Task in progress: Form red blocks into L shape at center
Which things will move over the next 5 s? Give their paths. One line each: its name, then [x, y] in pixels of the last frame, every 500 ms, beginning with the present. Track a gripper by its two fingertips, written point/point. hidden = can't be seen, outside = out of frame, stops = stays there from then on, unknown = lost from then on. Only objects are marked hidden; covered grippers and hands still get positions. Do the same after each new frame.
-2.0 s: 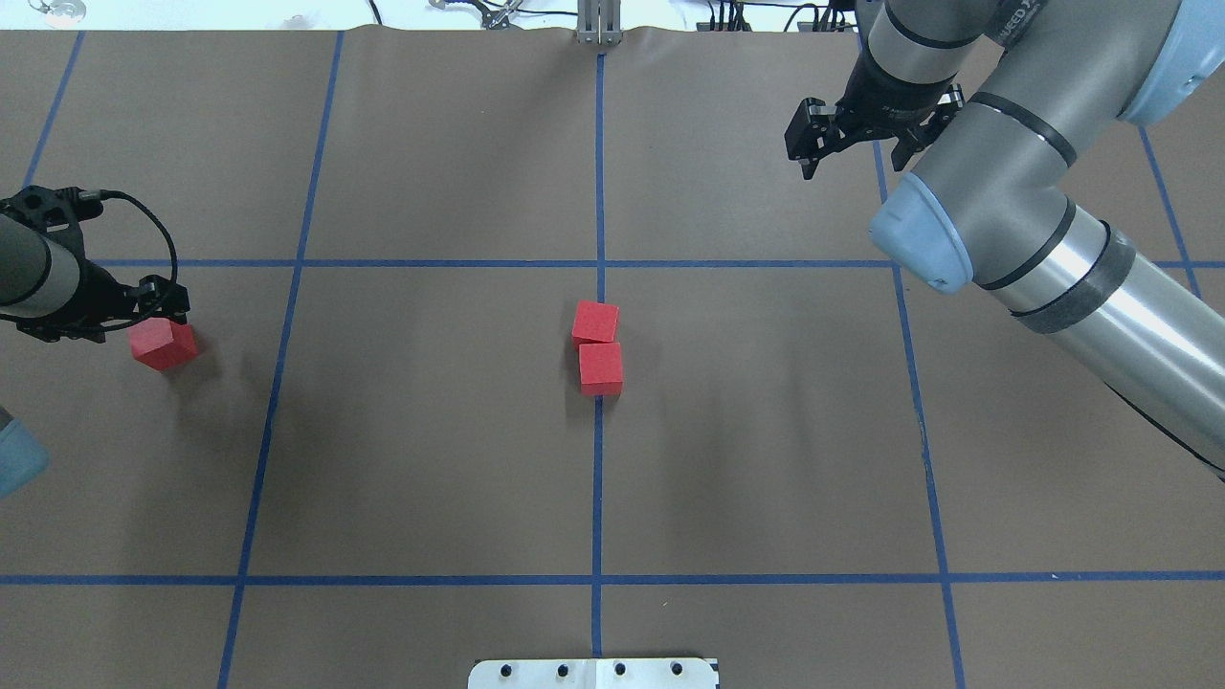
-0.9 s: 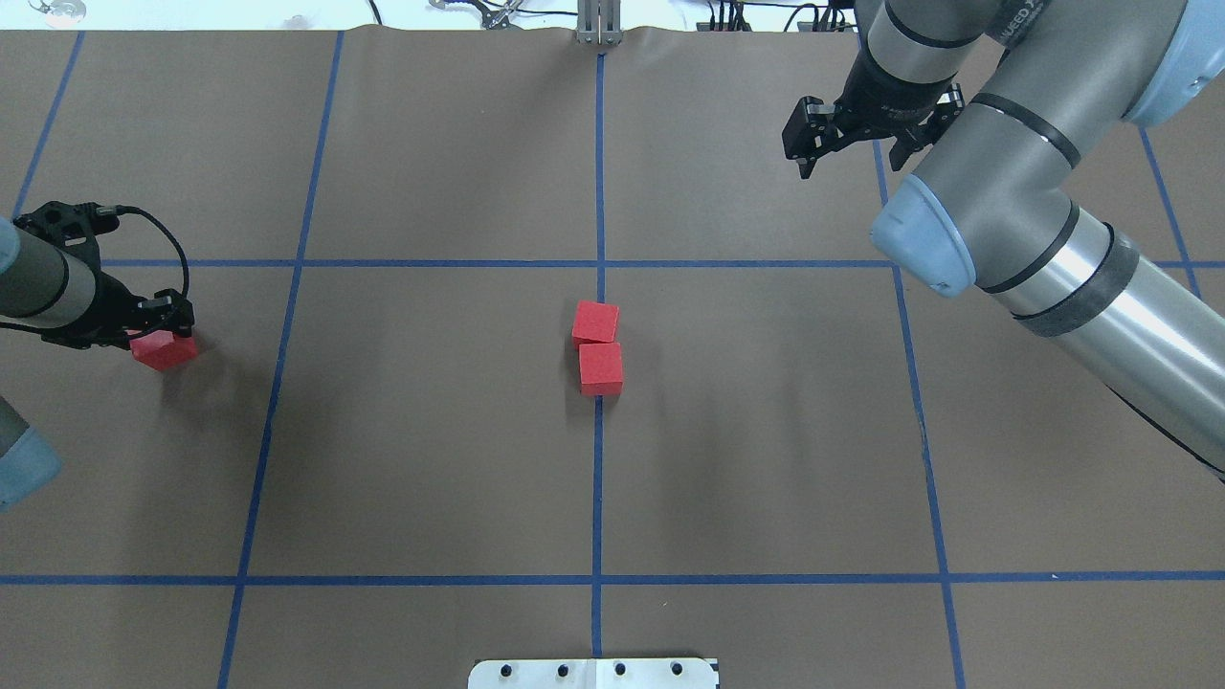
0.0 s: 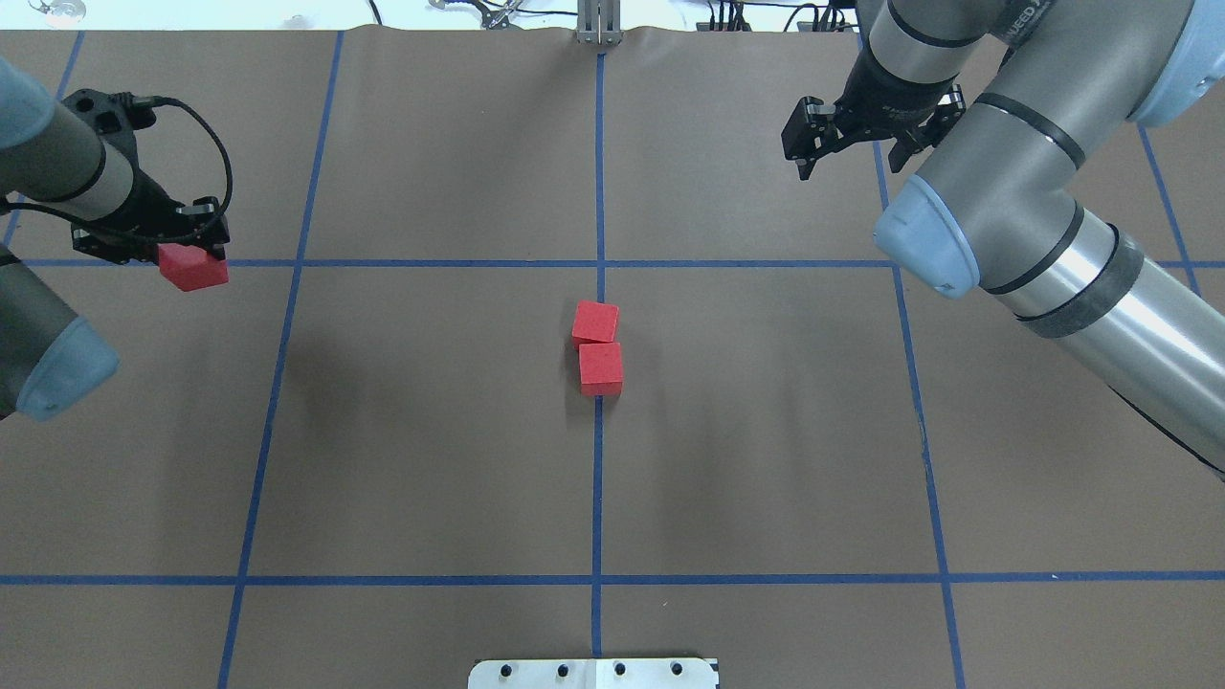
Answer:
red block: [191, 264] [239, 209] [263, 187] [301, 184] [348, 202] [427, 225] [483, 243] [519, 262] [538, 286] [556, 307] [561, 318]
robot's left gripper: [171, 261]/[218, 252] [223, 196]/[271, 196] [246, 171]/[291, 186] [272, 152]/[306, 183] [337, 189]/[365, 224] [422, 214]/[439, 250] [483, 220]/[494, 257] [516, 245]/[523, 281] [537, 270]/[542, 306] [556, 292]/[561, 329] [561, 302]/[565, 339]
robot's right gripper: [804, 174]/[887, 166] [803, 179]/[886, 172] [805, 183]/[887, 176] [805, 185]/[887, 177] [807, 186]/[889, 179] [816, 184]/[898, 176] [854, 174]/[934, 167] [876, 167]/[956, 160] stops

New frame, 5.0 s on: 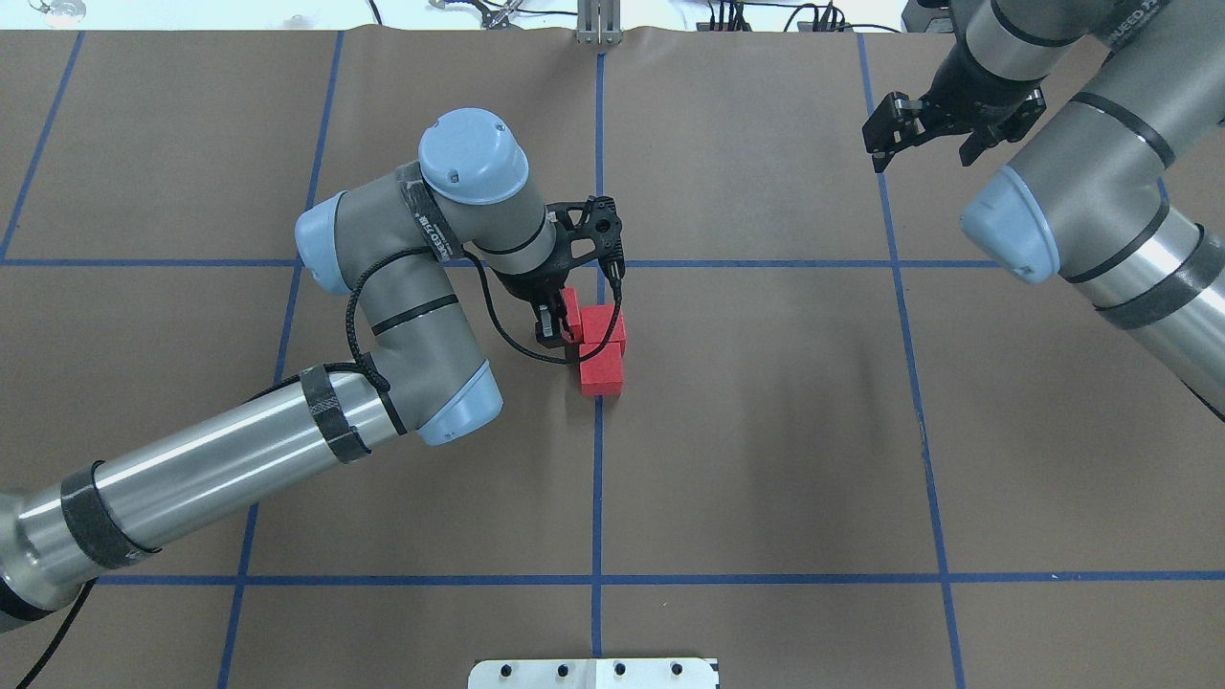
robot's left gripper: [561, 302]/[565, 339] [561, 308]/[565, 344] [567, 314]/[571, 351] [568, 314]/[572, 351] [566, 311]/[571, 354] [564, 301]/[568, 346] [552, 276]/[557, 321] [545, 266]/[551, 312] [497, 226]/[507, 272] [347, 168]/[369, 230] [88, 138]/[128, 201]
robot's right gripper: [878, 166]/[958, 159] [877, 165]/[958, 158] [876, 163]/[956, 157] [874, 163]/[954, 156] [873, 162]/[954, 156] [873, 162]/[953, 155] [871, 162]/[952, 155] [871, 162]/[951, 156] [871, 162]/[952, 156] [884, 153]/[965, 147] [941, 131]/[1022, 121]

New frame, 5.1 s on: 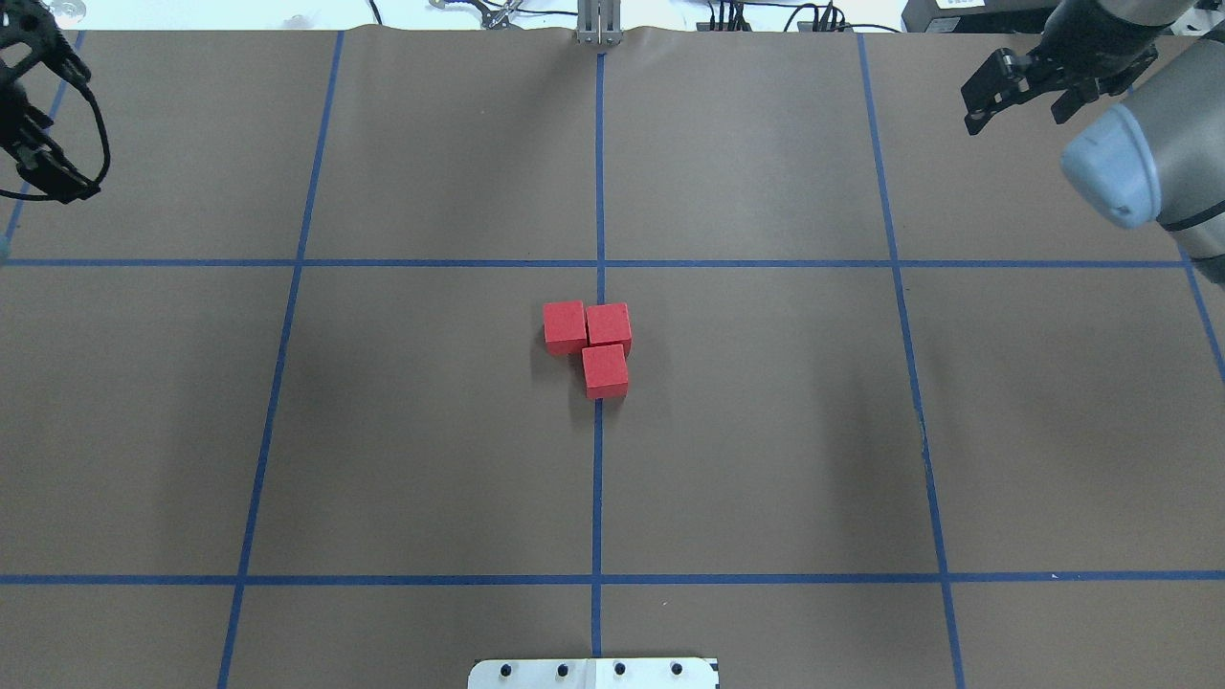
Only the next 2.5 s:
robot's left gripper: [45, 128]/[89, 191] outside outside outside outside outside
robot's right gripper: [967, 129]/[1048, 118] [1126, 147]/[1204, 134] [1218, 180]/outside outside outside outside

